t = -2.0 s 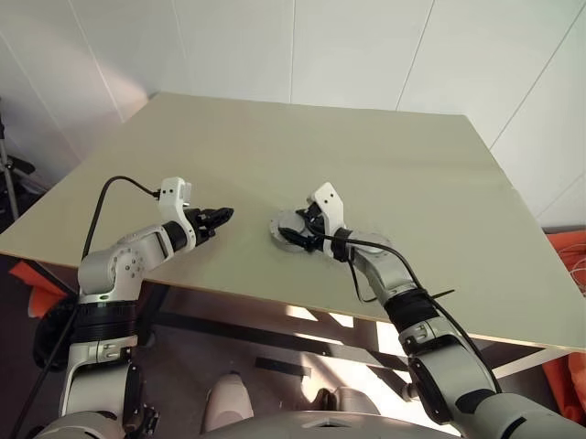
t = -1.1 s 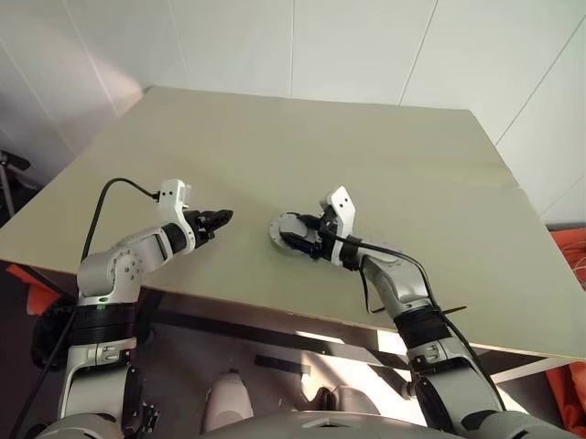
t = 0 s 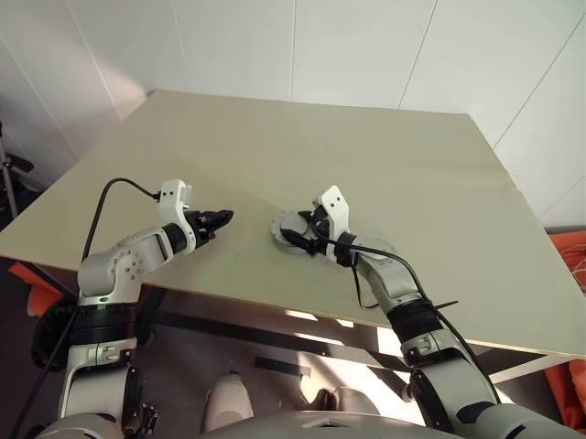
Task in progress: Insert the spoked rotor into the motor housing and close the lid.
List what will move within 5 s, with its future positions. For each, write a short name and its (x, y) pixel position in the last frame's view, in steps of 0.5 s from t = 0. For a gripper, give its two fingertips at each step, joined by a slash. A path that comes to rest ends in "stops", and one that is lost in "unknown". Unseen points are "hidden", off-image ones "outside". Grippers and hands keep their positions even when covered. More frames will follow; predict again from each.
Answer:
gray round motor lid: (292, 229) (293, 230) (300, 228) (309, 226) (320, 224) stops
gray cylindrical motor housing: (292, 234) (293, 235) (300, 234) (309, 232) (319, 232) stops
right gripper: (280, 229)/(298, 212) (281, 230)/(299, 213) (288, 228)/(306, 212) (298, 227)/(315, 210) (308, 224)/(326, 209) (307, 227)/(323, 212) (305, 231)/(322, 215) (305, 230)/(321, 214) stops

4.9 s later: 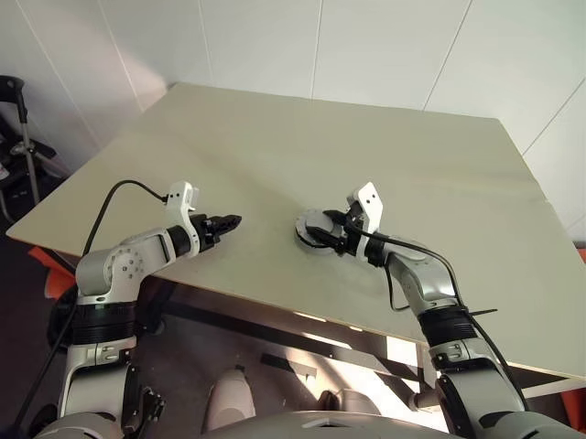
left gripper: (242, 217)/(240, 220) (241, 217)/(239, 220) (241, 217)/(239, 220) (252, 204)/(249, 208) (284, 180)/(281, 184) (294, 213)/(292, 216) (301, 223)/(299, 227) (303, 223)/(301, 227) (300, 224)/(299, 228) (302, 221)/(301, 225) (305, 228)/(303, 231)

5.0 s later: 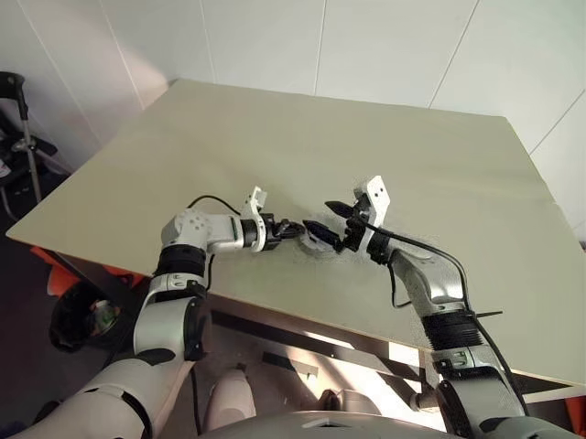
gray round motor lid: (320, 231) (321, 231) (321, 231) (324, 231) (324, 232) (320, 230) (314, 227) (311, 224) (303, 222) (301, 221) (300, 218)
gray cylindrical motor housing: (320, 238) (321, 238) (321, 238) (324, 238) (324, 239) (320, 237) (314, 234) (311, 232) (303, 229) (301, 228) (300, 225)
left gripper: (305, 228)/(303, 231) (303, 228)/(301, 231) (301, 226)/(299, 230) (306, 230)/(304, 234) (305, 230)/(303, 233) (302, 230)/(300, 234) (301, 229)/(299, 233) (298, 227)/(296, 231) (292, 224)/(290, 228) stops
right gripper: (302, 220)/(324, 203) (321, 183)/(345, 177) (340, 198)/(346, 198) (332, 214)/(341, 218) (342, 231)/(346, 234) (321, 234)/(331, 242) (313, 224)/(325, 238) (311, 219)/(321, 235) (304, 216)/(314, 232) (303, 215)/(312, 231) (305, 214)/(312, 228)

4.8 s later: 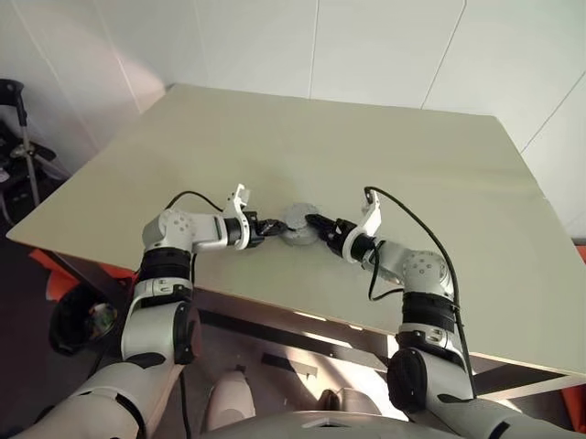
gray round motor lid: (300, 219) (300, 216) (299, 213) (299, 208) (299, 202) (304, 177) (307, 167) (306, 155) (297, 163) (292, 170) (292, 170)
gray cylindrical motor housing: (300, 226) (300, 223) (299, 220) (299, 215) (299, 209) (304, 183) (307, 173) (306, 163) (297, 170) (292, 178) (292, 177)
left gripper: (287, 225)/(286, 229) (287, 224)/(286, 228) (287, 223)/(286, 227) (289, 219)/(287, 223) (291, 212)/(289, 216) (279, 202)/(278, 205) (273, 177)/(269, 190) (277, 158)/(277, 184) (279, 154)/(280, 185) (286, 159)/(284, 190) (286, 164)/(283, 188)
right gripper: (305, 216)/(312, 230) (305, 212)/(312, 226) (306, 208)/(311, 222) (308, 203)/(311, 218) (310, 198)/(310, 213) (320, 174)/(317, 191) (323, 164)/(320, 181) (323, 153)/(318, 171) (314, 159)/(310, 178) (308, 165)/(305, 185) (308, 165)/(306, 185)

